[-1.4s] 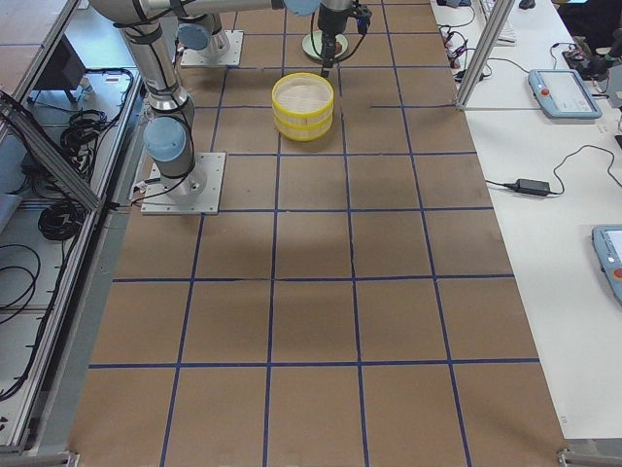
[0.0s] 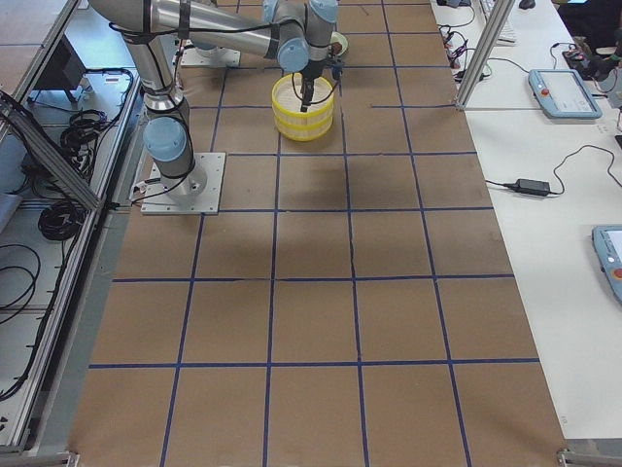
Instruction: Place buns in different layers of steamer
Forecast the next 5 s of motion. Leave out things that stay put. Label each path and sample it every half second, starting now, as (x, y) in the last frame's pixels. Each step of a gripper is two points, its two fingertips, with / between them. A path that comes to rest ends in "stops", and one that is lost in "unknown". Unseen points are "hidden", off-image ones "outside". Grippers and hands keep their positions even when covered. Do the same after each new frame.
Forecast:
yellow steamer layer: (302, 99) (301, 99) (301, 99) (303, 96) (308, 89) (310, 87) (310, 87) (308, 88) (304, 90) (300, 94) (297, 98)
robot's left gripper: (322, 3)/(321, 15) (321, 18)/(319, 29) (322, 20)/(322, 31) (321, 24)/(321, 35) (325, 26)/(325, 35) (327, 30)/(328, 37) (327, 35)/(328, 40) (329, 37)/(329, 37) (335, 26)/(335, 26) (328, 50)/(328, 50) (303, 83)/(303, 84)
robot's right gripper: (303, 94)/(303, 111) (302, 104)/(302, 120) (301, 112)/(300, 120) (300, 114)/(300, 115) (306, 104)/(306, 105) (310, 104)/(310, 106) (309, 105)/(309, 107) (309, 105)/(309, 106) (308, 106)/(308, 107) (296, 118)/(296, 119) (293, 122)/(293, 123)

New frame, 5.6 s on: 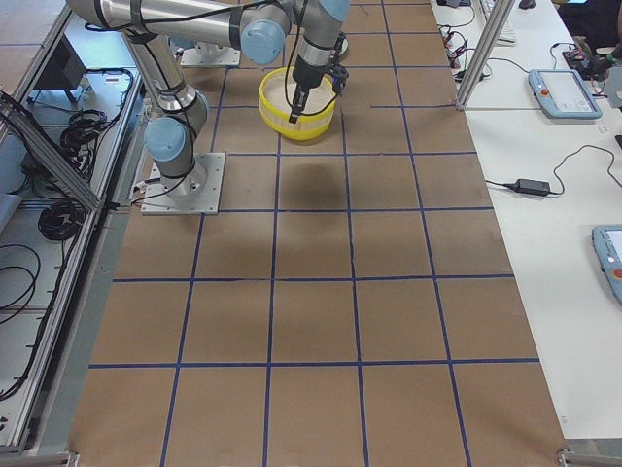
brown bun: hidden (334, 48) (334, 48) (334, 48) (334, 48) (334, 47) (334, 37) (333, 28) (332, 20) hidden hidden
robot's left gripper: (310, 74)/(307, 82) (328, 44)/(329, 56) (334, 29)/(337, 40) (333, 37)/(336, 48) (329, 41)/(333, 52) (330, 46)/(332, 50) (333, 40)/(334, 41) (328, 25)/(329, 26) (325, 22)/(326, 23) (322, 29)/(322, 30) (305, 56)/(304, 57)
robot's right gripper: (293, 121)/(293, 122) (292, 113)/(292, 115) (294, 109)/(294, 110) (292, 110)/(292, 111) (292, 113)/(292, 114) (293, 113)/(293, 115) (294, 115)/(294, 116) (297, 114)/(297, 120) (300, 110)/(298, 121) (308, 97)/(306, 112) (319, 86)/(319, 104)

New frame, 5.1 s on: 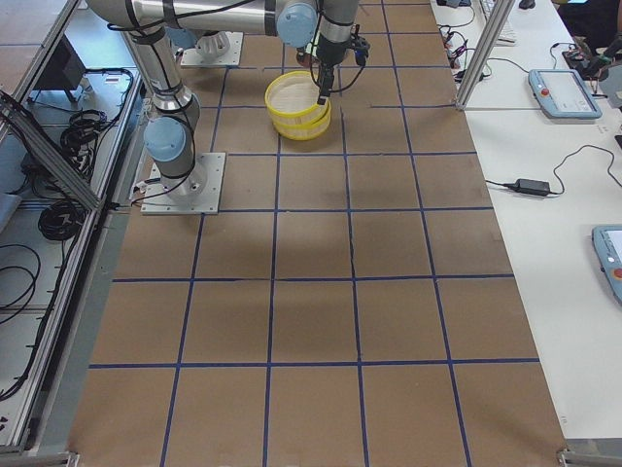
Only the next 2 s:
robot's left gripper: (302, 58)/(302, 59) (294, 72)/(294, 73) (295, 69)/(293, 75) (305, 32)/(302, 46) outside
robot's right gripper: (320, 85)/(320, 103) (325, 68)/(326, 88) stops

